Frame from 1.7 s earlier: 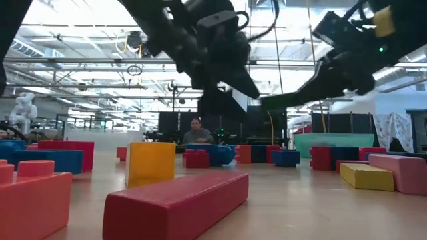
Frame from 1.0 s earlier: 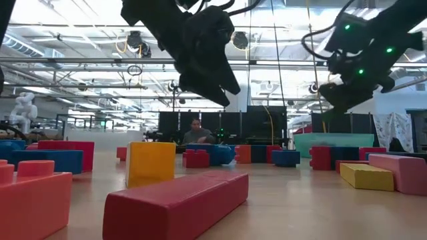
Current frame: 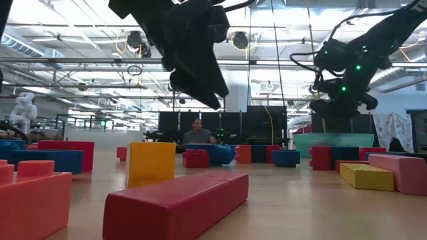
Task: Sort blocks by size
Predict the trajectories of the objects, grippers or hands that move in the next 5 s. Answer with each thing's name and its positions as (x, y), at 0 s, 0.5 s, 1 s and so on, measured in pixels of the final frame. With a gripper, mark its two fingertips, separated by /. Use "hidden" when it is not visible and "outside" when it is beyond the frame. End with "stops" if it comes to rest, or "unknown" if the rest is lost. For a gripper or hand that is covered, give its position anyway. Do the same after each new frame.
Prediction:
long red block: (177, 205) (177, 205) (177, 205) (177, 205) (177, 205) (159, 205) (161, 206) (199, 190) (276, 126) (293, 123) (293, 96)
robot's left gripper: (218, 108)/(225, 96) (203, 109)/(209, 92) (190, 79)/(136, 87) (228, 80)/(160, 112) (258, 114)/(158, 144) (232, 172)/(134, 186) (202, 205)/(133, 210) (220, 199)/(182, 202) (268, 131)/(253, 129) (283, 123)/(281, 126) (280, 89)/(281, 92)
robot's right gripper: (328, 130)/(332, 129) (307, 120)/(315, 121) (297, 97)/(300, 101) (299, 95)/(299, 98) (303, 99)/(303, 102) (310, 106)/(311, 109) (309, 106)/(311, 109) (308, 106)/(311, 109) (308, 104)/(312, 108) (306, 87)/(309, 95) (294, 73)/(298, 83)

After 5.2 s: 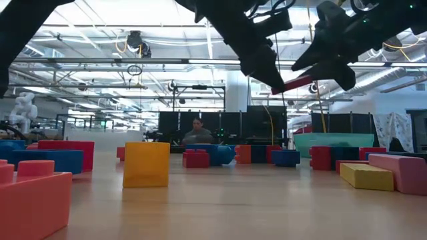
long red block: (292, 85) (292, 78) (288, 68) (295, 64) (300, 66) (319, 86) (336, 108) (342, 124) (342, 130) hidden hidden
robot's left gripper: (283, 84)/(284, 87) (281, 76)/(283, 80) (279, 67)/(281, 71) (286, 63)/(289, 68) (287, 64)/(290, 69) (269, 96)/(273, 100) (261, 102)/(264, 102) (230, 63)/(233, 60) (201, 83)/(206, 80) (241, 87)/(243, 79) (297, 105)/(303, 99)
robot's right gripper: (292, 71)/(296, 80) (292, 68)/(296, 76) (306, 66)/(313, 79) (298, 55)/(303, 66) (297, 59)/(298, 62) (319, 87)/(321, 88) (344, 109)/(347, 109) (346, 127)/(348, 126) (344, 126)/(352, 122) (324, 114)/(332, 113) (319, 104)/(324, 107)

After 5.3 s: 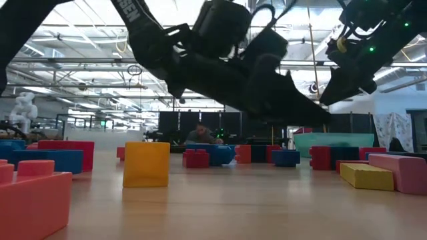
long yellow block: (366, 177) (366, 177) (359, 176) (351, 174) (346, 174) (350, 172) (344, 167) (324, 160) (315, 160) (313, 167) (312, 173)
small red studded brick: (320, 158) (322, 158) (315, 158) (309, 158) (307, 158) (307, 158) (307, 158) (307, 158) hidden hidden hidden
robot's left gripper: (326, 124)/(336, 120) (348, 146)/(367, 146) (345, 161)/(365, 169) (339, 154)/(358, 161) (340, 155)/(361, 160) (353, 159)/(378, 163) (345, 176)/(365, 182) (334, 172)/(348, 176) (334, 157)/(347, 159) (343, 144)/(356, 146) (345, 153)/(358, 157)
robot's right gripper: (320, 103)/(324, 105) (318, 102)/(323, 104) (319, 104)/(323, 106) (317, 100)/(321, 102) (315, 98)/(319, 100) (313, 95)/(317, 98) (314, 93)/(318, 97) stops

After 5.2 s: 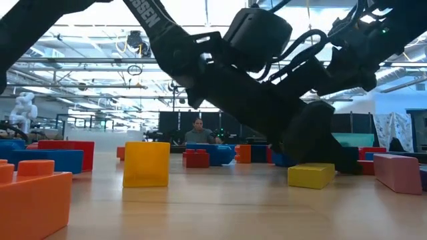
long red block: (360, 167) (359, 167) (345, 142) (332, 121) (326, 117) (321, 116) (320, 113) (336, 107) (344, 116) hidden hidden
dark blue studded brick: (346, 158) (346, 158) (339, 158) (334, 157) stops
robot's left gripper: (349, 166)/(363, 172) (349, 172)/(358, 176) (310, 146)/(316, 150) (307, 116)/(312, 117) (307, 115)/(312, 116) (308, 114)/(313, 115) (276, 96)/(290, 100) (279, 97)/(296, 97) (279, 98)/(296, 98) (279, 98)/(296, 98) (266, 108)/(278, 111)
robot's right gripper: (314, 90)/(317, 94) (314, 90)/(318, 94) (322, 88)/(322, 92) (323, 97)/(315, 99) (318, 117)/(310, 115) (316, 117)/(313, 117) (308, 109)/(310, 111) (327, 104)/(333, 105) (338, 117)/(345, 116) (342, 133)/(349, 132) (334, 127)/(346, 125)

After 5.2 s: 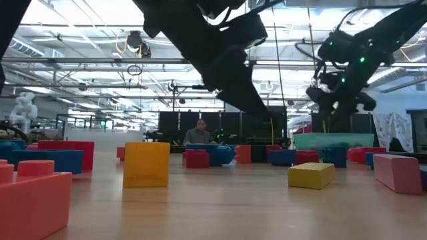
long yellow block: (311, 175) (311, 175) (311, 175) (311, 175) (308, 175) (310, 173) (308, 170) (288, 151) (301, 122) (295, 107) (286, 89)
robot's left gripper: (262, 113)/(268, 118) (257, 113)/(277, 110) (267, 124)/(307, 111) (301, 138)/(367, 122) (284, 170)/(348, 175) (303, 179)/(324, 183) (309, 173)/(325, 177) (292, 154)/(302, 156) (304, 127)/(313, 124) (301, 111)/(305, 105) (292, 92)/(292, 84)
robot's right gripper: (318, 123)/(328, 124) (306, 114)/(313, 117) (304, 106)/(311, 109) (306, 100)/(312, 104) (307, 101)/(313, 105) (307, 102)/(313, 105) (314, 108)/(315, 110) (322, 106)/(321, 108) (341, 98)/(336, 99) (335, 100)/(328, 95) (295, 97)/(293, 84)

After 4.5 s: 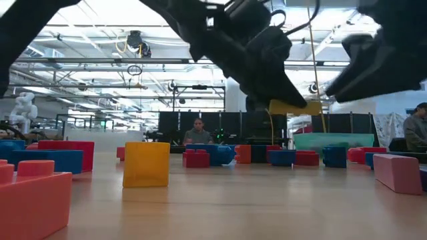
long yellow block: (295, 107) (286, 89) (280, 88) (288, 90) (338, 101) (340, 116) hidden hidden hidden hidden hidden
robot's left gripper: (301, 111)/(305, 105) (292, 92)/(292, 84) (282, 93)/(281, 85) (272, 105)/(272, 89) (263, 112)/(265, 99) (270, 110)/(272, 97) (274, 111)/(276, 97) (280, 113)/(281, 101) (308, 106)/(302, 94) (342, 89)/(354, 73) (327, 105)/(373, 83)
robot's right gripper: (335, 100)/(328, 95) (295, 97)/(293, 84) (284, 94)/(284, 91) (285, 93)/(286, 91) (343, 102)/(346, 102) (341, 120)/(343, 119) (344, 130)/(348, 129) (336, 126)/(346, 123) (318, 103)/(327, 105) (316, 93)/(323, 98) (321, 79)/(327, 85)

